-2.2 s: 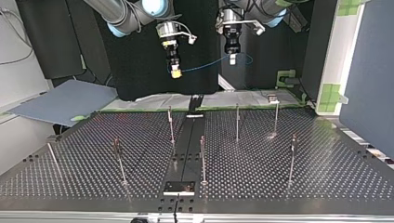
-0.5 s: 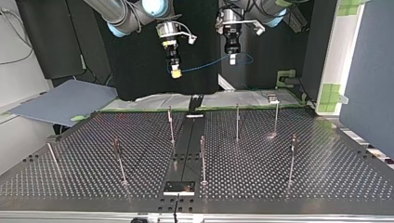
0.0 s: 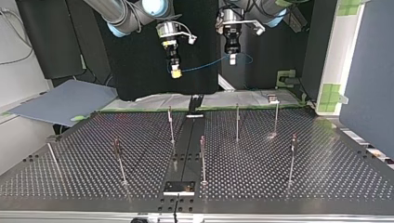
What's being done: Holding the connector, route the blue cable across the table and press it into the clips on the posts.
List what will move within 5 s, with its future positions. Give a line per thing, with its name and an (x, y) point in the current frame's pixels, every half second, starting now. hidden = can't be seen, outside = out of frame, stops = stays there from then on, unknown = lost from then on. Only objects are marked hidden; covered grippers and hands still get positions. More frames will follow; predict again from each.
blue cable: (214, 63) (214, 63) (214, 63) (214, 63) (214, 63) (214, 63) (214, 62) (214, 59) (215, 57) stops
robot's right gripper: (177, 74) (177, 74) (177, 74) (177, 74) (177, 74) (177, 74) (177, 74) (177, 74) (178, 73) (178, 65) (183, 73)

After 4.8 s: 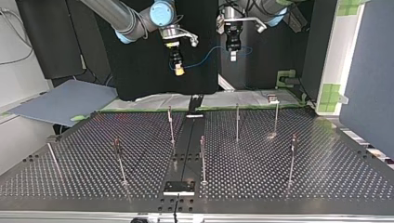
blue cable: (211, 52) (218, 62) (222, 70) (227, 76) (239, 86) (250, 101) (259, 116) (266, 125) (272, 126) (272, 130) (272, 134)
robot's left gripper: (233, 60) (241, 68) (248, 77) (258, 81) (274, 90) (290, 103) (297, 114) (308, 132) (322, 137) (322, 147) (323, 152)
robot's right gripper: (180, 70) (185, 82) (186, 89) (189, 95) (197, 100) (207, 106) (212, 116) (218, 123) (221, 128) (222, 133) (220, 139)

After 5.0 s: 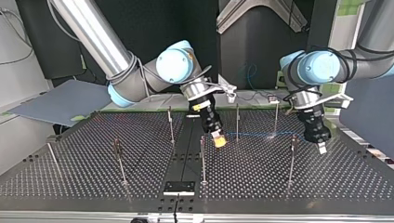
blue cable: (272, 134) (271, 138) (275, 135) (279, 130) (283, 127) (285, 128) (285, 134) (281, 141) (277, 143) (277, 145) (277, 147)
robot's left gripper: (323, 152) (325, 160) (327, 163) (330, 161) (330, 161) (330, 160) (338, 168) (336, 170) (332, 170) (327, 166) (327, 152)
robot's right gripper: (220, 139) (219, 146) (219, 152) (234, 140) (237, 141) (242, 143) (236, 150) (228, 156) (217, 167) (218, 170) (227, 161)

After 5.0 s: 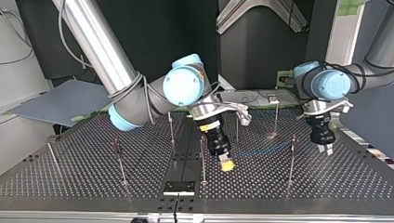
blue cable: (277, 147) (277, 145) (275, 144) (273, 143) (272, 143) (271, 143) (271, 143) (270, 144) (269, 141) (268, 134) (265, 120)
robot's left gripper: (327, 152) (316, 135) (300, 120) (293, 115) (291, 120) (284, 131) (276, 141) (277, 149) (277, 150) (277, 143) (271, 125)
robot's right gripper: (227, 161) (233, 154) (230, 149) (227, 147) (225, 147) (225, 147) (224, 148) (224, 148) (224, 148) (223, 144) (216, 134)

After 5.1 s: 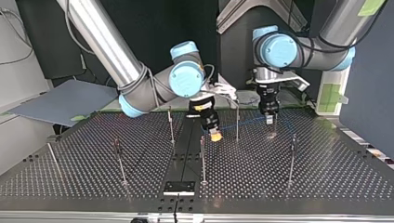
blue cable: (264, 117) (260, 105) (258, 107) (255, 105) (254, 109) (253, 113) (252, 117) (252, 121) (251, 123) (251, 121) (251, 116)
robot's left gripper: (269, 123) (262, 109) (258, 111) (257, 109) (254, 109) (253, 114) (253, 116) (252, 125) (256, 132) (256, 126) (254, 121)
robot's right gripper: (215, 132) (213, 118) (213, 107) (208, 98) (206, 105) (203, 108) (202, 112) (197, 118) (192, 124) stops

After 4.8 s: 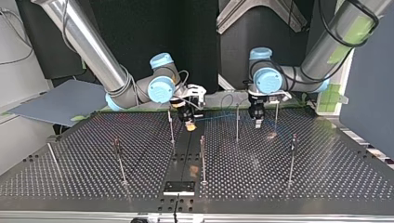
robot's left gripper: (256, 123) (251, 111) (240, 103) (225, 103) (221, 109) (220, 115) (217, 120) (221, 120) (223, 122) (224, 121) (228, 127)
robot's right gripper: (192, 123) (191, 122) (190, 121) (186, 122) (188, 120) (187, 122) (186, 122) (187, 122) (187, 122) (184, 130) (177, 136)

